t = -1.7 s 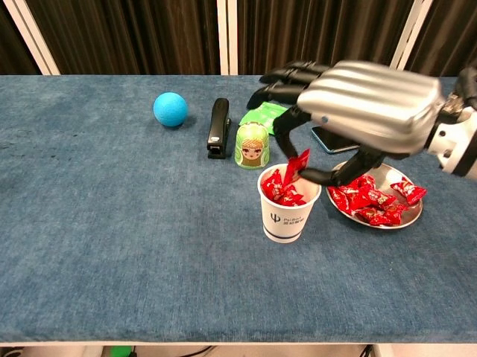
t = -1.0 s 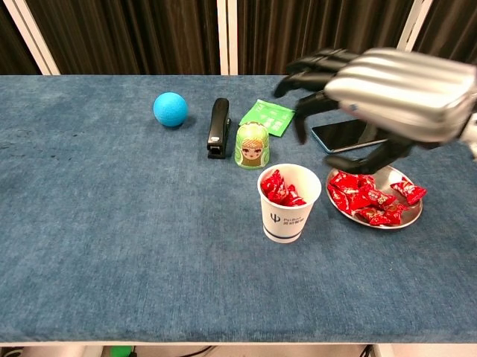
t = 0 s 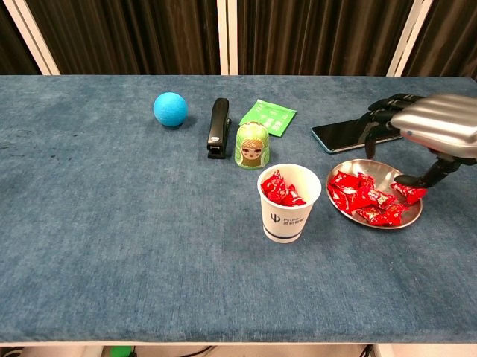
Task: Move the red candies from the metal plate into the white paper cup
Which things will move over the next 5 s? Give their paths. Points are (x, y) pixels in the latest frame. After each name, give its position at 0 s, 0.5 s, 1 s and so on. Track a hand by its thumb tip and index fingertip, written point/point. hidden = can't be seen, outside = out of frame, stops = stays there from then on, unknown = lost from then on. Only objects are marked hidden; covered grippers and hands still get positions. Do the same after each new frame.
red wrapped candy: (365, 184) (366, 183) (369, 182) (376, 184) (381, 181) (367, 132) (311, 154) (298, 190) stops
five-fingered robot hand: (397, 179)/(370, 156) (385, 190)/(355, 165) (382, 196)/(356, 173) (386, 193)/(370, 177) (389, 185)/(381, 173) (376, 139)/(369, 123) (321, 159)/(314, 145) (306, 177)/(282, 158) (345, 159)/(312, 125) (387, 179)/(359, 152) (397, 198)/(370, 178)

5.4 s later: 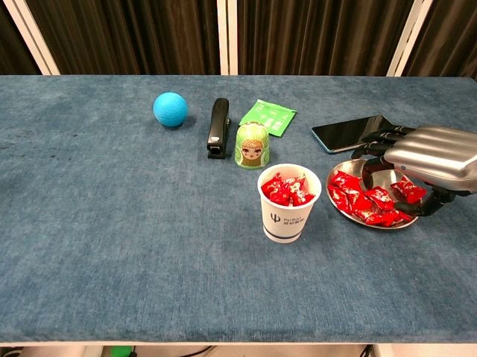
red wrapped candy: (380, 198) (383, 197) (388, 194) (355, 141) (303, 162) (291, 175) stops
five-fingered robot hand: (396, 205)/(369, 187) (395, 204)/(373, 186) (394, 202)/(379, 184) (365, 150)/(348, 131) (313, 170)/(295, 151) (311, 175)/(273, 147) (358, 161)/(326, 126) (384, 190)/(356, 168) (376, 199)/(350, 178) (371, 202)/(347, 181) (371, 204)/(349, 185)

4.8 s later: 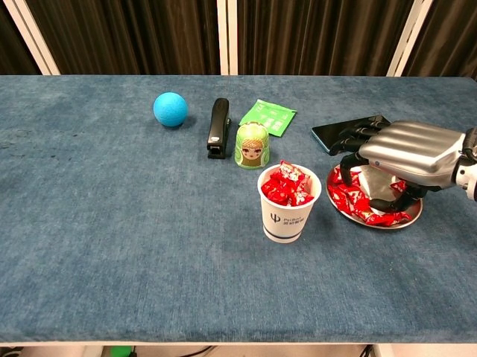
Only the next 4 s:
red wrapped candy: (359, 201) (361, 198) (363, 195) (362, 167) (342, 158) (316, 171) (306, 175) (282, 176) (274, 180)
five-fingered robot hand: (371, 203)/(348, 184) (371, 205)/(350, 187) (371, 203)/(355, 188) (369, 176)/(356, 161) (350, 167)/(335, 151) (324, 179)/(308, 163) (316, 182)/(298, 166) (302, 176)/(281, 161) (303, 173)/(275, 155)

